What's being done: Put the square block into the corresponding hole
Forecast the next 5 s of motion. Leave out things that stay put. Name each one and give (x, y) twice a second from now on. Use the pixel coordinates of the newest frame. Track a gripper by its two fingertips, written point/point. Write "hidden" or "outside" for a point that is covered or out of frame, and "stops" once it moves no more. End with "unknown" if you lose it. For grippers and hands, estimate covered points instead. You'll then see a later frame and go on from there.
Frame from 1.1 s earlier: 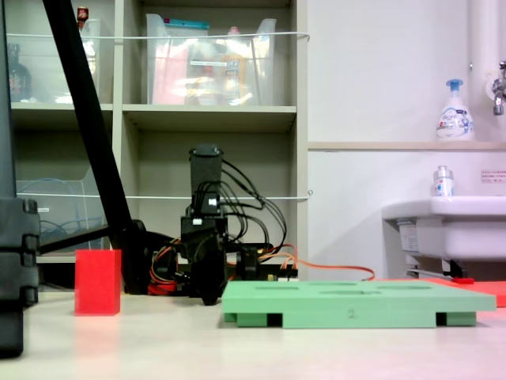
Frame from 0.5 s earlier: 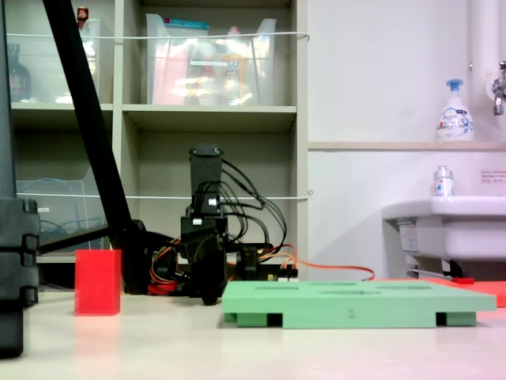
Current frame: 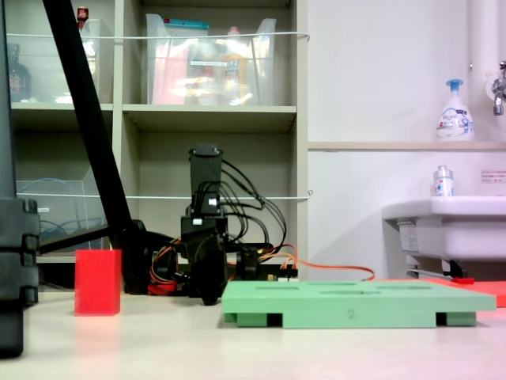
red square block: (98, 283) (98, 283) (98, 283) (98, 283) (98, 283) (98, 283) (101, 281) (108, 269) (151, 228) (261, 227) (280, 250)
gripper: (207, 338)/(214, 315) (176, 326)/(183, 307) (182, 270)/(187, 265) (165, 223)/(165, 222) (151, 234)/(147, 244) (148, 250)/(143, 267) (144, 272)/(141, 283) (145, 270)/(143, 281) (173, 227)/(189, 225) (237, 231)/(275, 231) (242, 249)/(282, 251)

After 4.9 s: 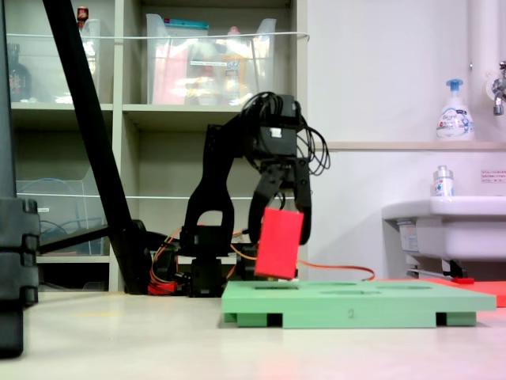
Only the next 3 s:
red square block: (279, 244) (282, 275) (282, 278) (277, 283) stops
gripper: (242, 245)/(282, 247) (244, 263)/(284, 268) (244, 269)/(286, 276) (213, 201)/(273, 192) (198, 176)/(211, 142) (201, 309)/(207, 297) (206, 338)/(209, 316)

